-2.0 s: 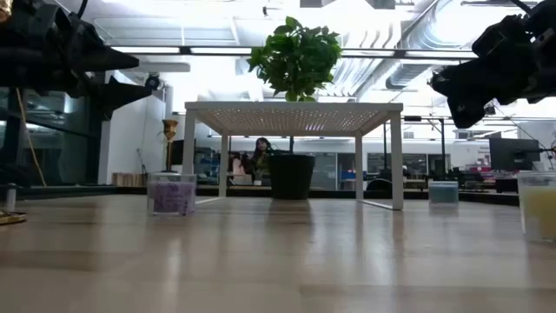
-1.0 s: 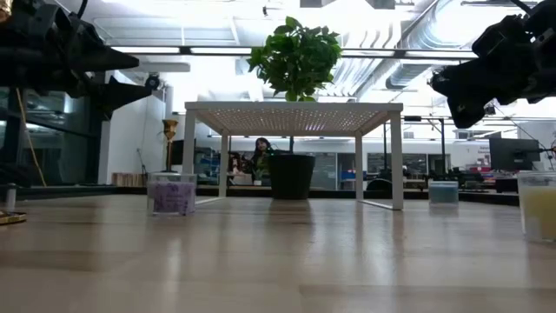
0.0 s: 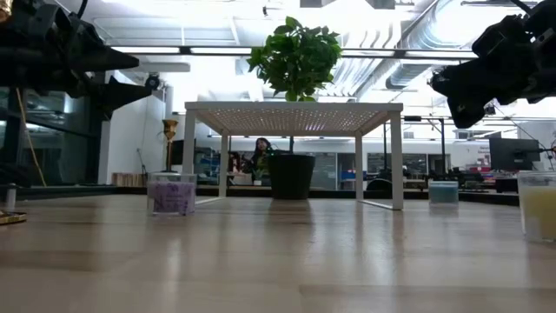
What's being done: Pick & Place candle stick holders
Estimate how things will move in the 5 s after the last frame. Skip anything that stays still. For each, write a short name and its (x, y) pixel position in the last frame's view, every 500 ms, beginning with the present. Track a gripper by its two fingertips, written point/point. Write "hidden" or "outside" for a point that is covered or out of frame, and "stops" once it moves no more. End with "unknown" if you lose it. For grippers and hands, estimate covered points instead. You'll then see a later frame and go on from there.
robot's left gripper: (151, 95)/(138, 69) (151, 95)/(138, 69) (150, 96)/(137, 64) (128, 68)/(107, 30) (90, 44)/outside (61, 79)/(7, 23) (34, 94)/outside (54, 73)/outside (86, 41)/outside (100, 33)/outside outside

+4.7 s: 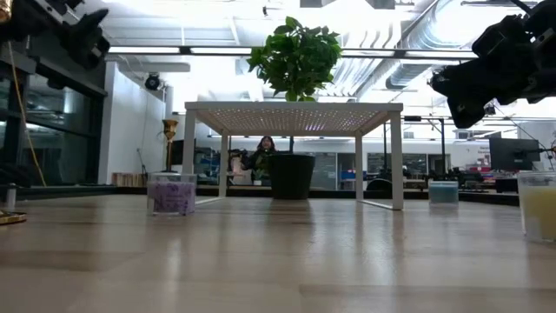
robot's left gripper: (103, 5)/outside outside outside (125, 8)/outside outside outside (24, 9)/outside (32, 46)/outside (40, 30)/outside (42, 19)/outside (35, 21)/outside

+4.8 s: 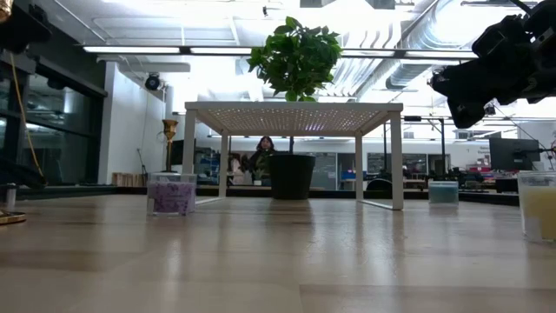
gold candlestick holder: (1, 113) (1, 113) (1, 112) (2, 107) (26, 72) (114, 22) (176, 20) (203, 38) (223, 58) (239, 74) (242, 75)
robot's left gripper: (41, 24)/outside (29, 15)/outside (29, 8)/outside (26, 5)/outside outside outside outside (222, 2)/outside (251, 41)/(256, 37) (245, 51)/(251, 47) (250, 56)/(256, 53)

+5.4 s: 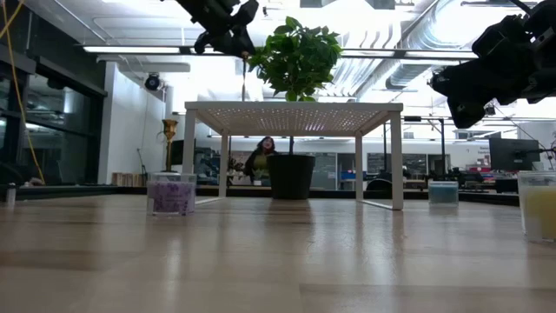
robot's left gripper: (249, 56)/(255, 53) (251, 57)/(257, 54) (250, 62)/(260, 56) (242, 55)/(256, 46) (237, 53)/(250, 44) (225, 44)/(238, 35) (189, 53)/(203, 48) (174, 73)/(189, 72) (172, 91)/(187, 89) (156, 100)/(171, 96) (120, 102)/(134, 94)

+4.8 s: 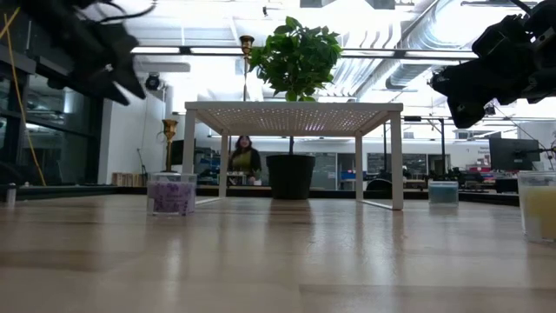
gold candlestick holder: (169, 161) (169, 161) (169, 161) (169, 161) (169, 161) (169, 161) (169, 161) (169, 161) (169, 161) (168, 148) (167, 128)
robot's left gripper: (129, 101)/(144, 95) (124, 116)/(139, 109) (136, 128)/(149, 124) (144, 118)/(155, 117) (154, 115)/(167, 116) (158, 124)/(174, 125) (163, 130)/(181, 130) (175, 130)/(192, 129) (180, 130)/(188, 129) (179, 127)/(186, 126) (174, 100)/(182, 98)

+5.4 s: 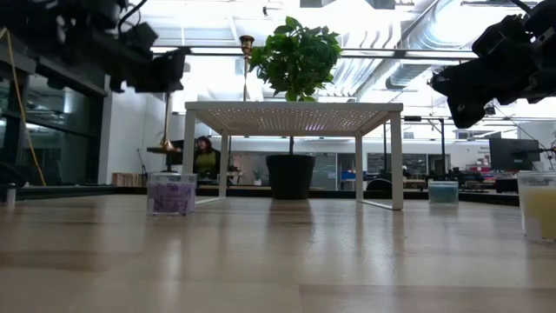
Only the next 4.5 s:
gold candlestick holder: (167, 111) (179, 85) (195, 49) (212, 41) (219, 44) (222, 54) (234, 68) (230, 74) stops
robot's left gripper: (179, 85)/(186, 84) (188, 57)/(196, 54) (207, 22)/(212, 16) outside (232, 7)/(240, 1) (232, 19)/(240, 14) (242, 39)/(249, 34) (239, 50)/(245, 45) stops

